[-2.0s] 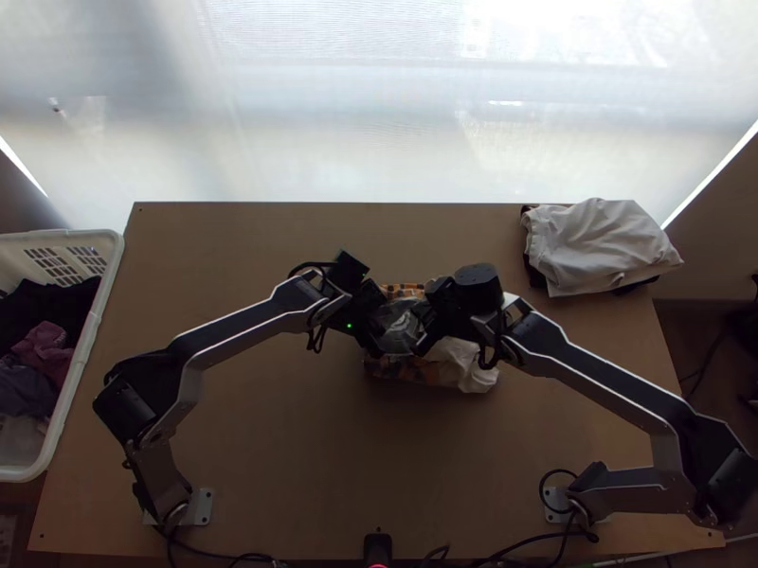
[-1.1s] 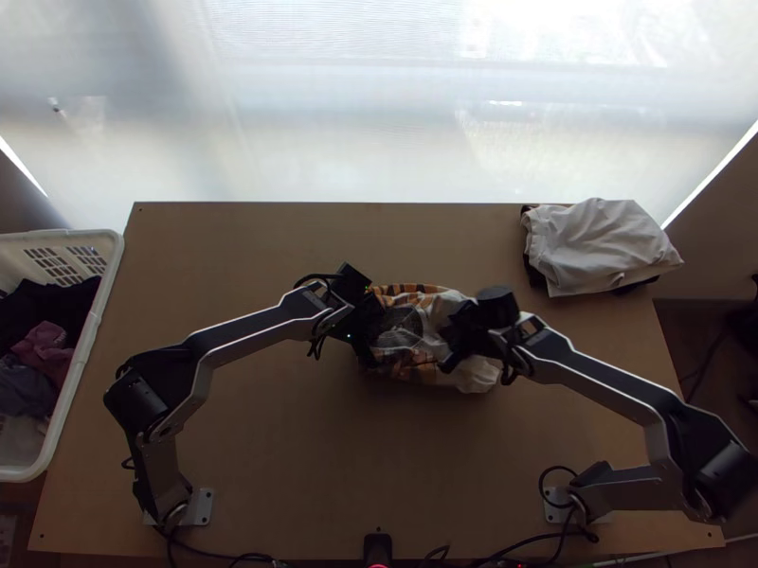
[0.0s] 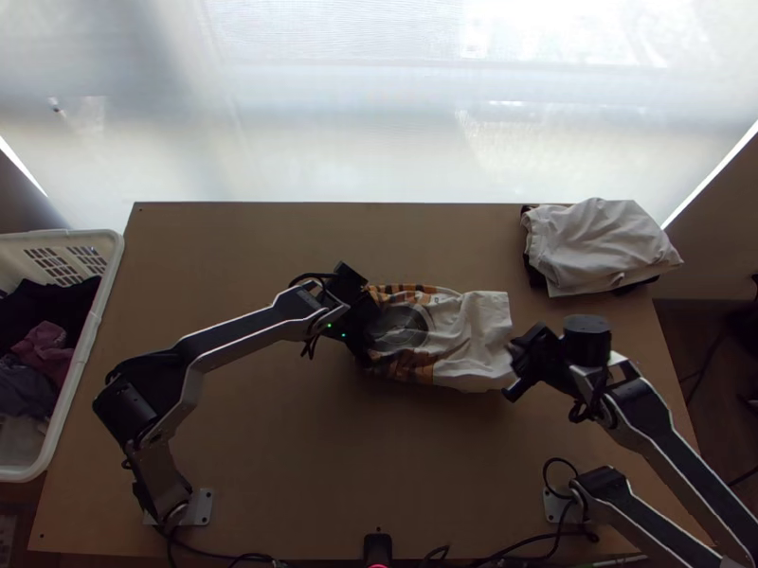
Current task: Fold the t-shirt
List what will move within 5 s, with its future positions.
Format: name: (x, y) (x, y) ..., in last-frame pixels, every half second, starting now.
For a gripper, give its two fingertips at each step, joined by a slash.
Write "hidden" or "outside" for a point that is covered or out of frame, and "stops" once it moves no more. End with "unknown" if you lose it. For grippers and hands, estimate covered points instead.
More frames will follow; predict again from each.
robot's left gripper: (363, 336)/(370, 348) (354, 309)/(376, 339) (301, 277)/(329, 302) (237, 268)/(271, 288) (207, 282)/(243, 300) (211, 295)/(245, 315) (210, 305)/(243, 325) (206, 308)/(239, 328) (199, 310)/(233, 330) stops
robot's right gripper: (502, 348)/(509, 341) (443, 389)/(465, 348) (403, 403)/(419, 361) (373, 394)/(386, 355) (374, 384)/(385, 348) (388, 390)/(397, 355) (386, 394)/(392, 361) (376, 395)/(379, 363) (374, 384)/(377, 353) (383, 362)/(387, 332) (390, 340)/(390, 337)

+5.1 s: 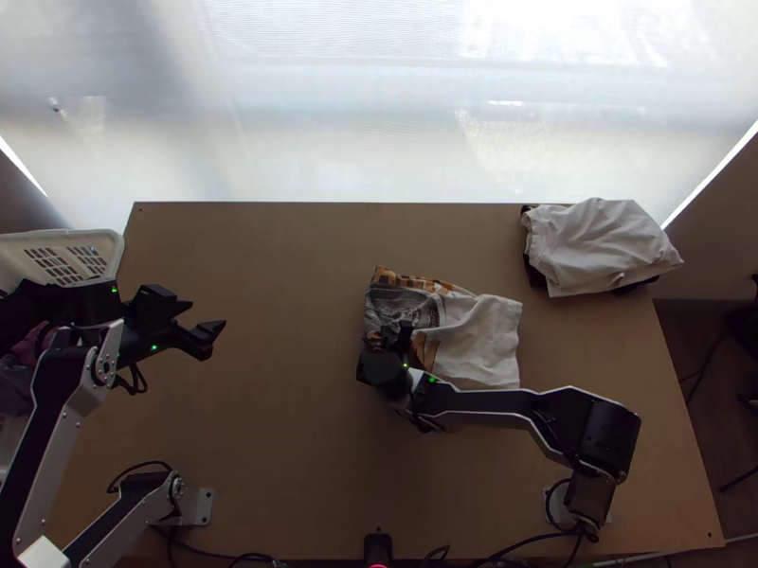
white t-shirt with black and orange print: (442, 334) (454, 329) (444, 308) (426, 270) (423, 234) (437, 224) (465, 222) (478, 218) (493, 212) (509, 214) (532, 223)
robot's left gripper: (194, 307)/(228, 327) (196, 299)/(230, 319) (200, 298)/(233, 318) (195, 296)/(230, 313) (191, 297)/(227, 313) (192, 301)/(228, 317) (196, 307)/(231, 322) (197, 312)/(232, 327) (203, 318)/(238, 334) (207, 321)/(241, 338) (209, 321)/(244, 338)
robot's right gripper: (390, 338)/(391, 335) (394, 315)/(395, 311) (399, 279)/(401, 276) (412, 217)/(415, 214) (420, 178)/(424, 176) (440, 165)/(444, 163) (480, 162)/(485, 160) (485, 158)/(489, 156) (511, 144)/(516, 143) (533, 147)/(537, 147) (570, 158)/(574, 158)

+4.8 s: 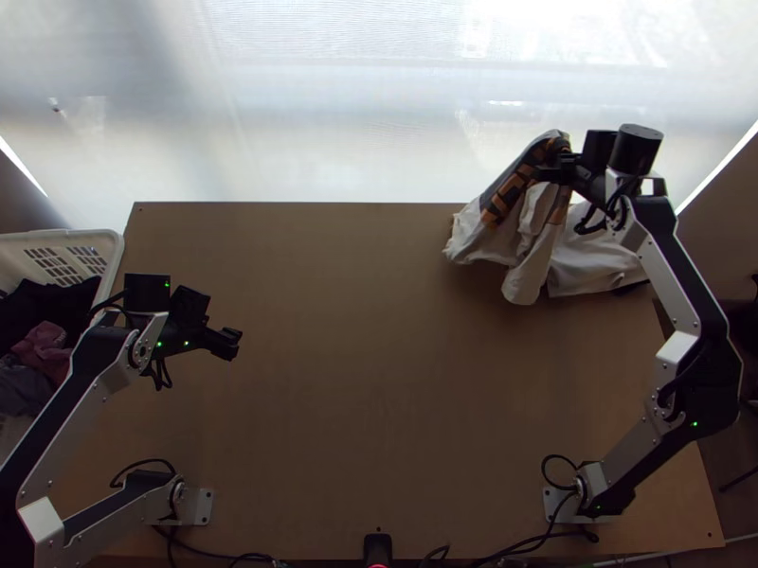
white t-shirt with black and orange print: (518, 219) (553, 230) (583, 246) (602, 256) (603, 258) stops
robot's left gripper: (208, 321)/(243, 338) (212, 321)/(247, 338) (217, 319)/(251, 337) (218, 317)/(252, 335) (217, 317)/(251, 335) (216, 318)/(251, 337) (216, 324)/(249, 343) (213, 333)/(247, 352) (210, 335)/(245, 353) (207, 340)/(242, 359) (206, 349)/(241, 367)
robot's right gripper: (547, 154)/(551, 154) (604, 177)/(608, 177) (643, 222)/(646, 223) (656, 249)/(666, 250) (652, 252)/(696, 254) (691, 251)/(740, 254) (698, 281)/(746, 286) (684, 282)/(711, 284) (638, 243)/(679, 243) (589, 216)/(593, 215) (565, 249)/(565, 249)

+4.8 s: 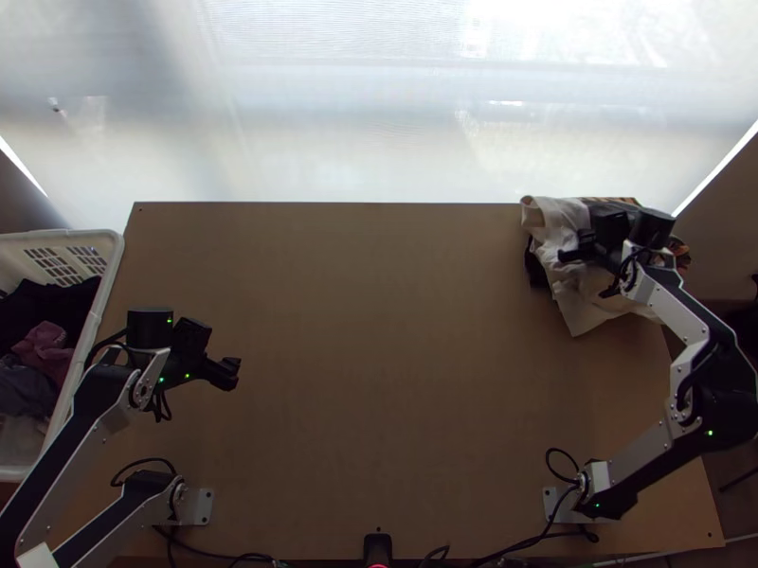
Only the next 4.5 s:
robot's left gripper: (207, 347)/(241, 365) (206, 347)/(241, 366) (205, 340)/(240, 358) (184, 323)/(226, 336) (169, 332)/(216, 346) (179, 345)/(223, 360) (187, 349)/(230, 365) stops
robot's right gripper: (574, 232)/(574, 232) (564, 269)/(564, 269) (571, 260)/(610, 248) (586, 261)/(636, 253) (563, 293)/(614, 289) (567, 320)/(621, 317) (580, 345)/(634, 344) (588, 348)/(642, 349) stops

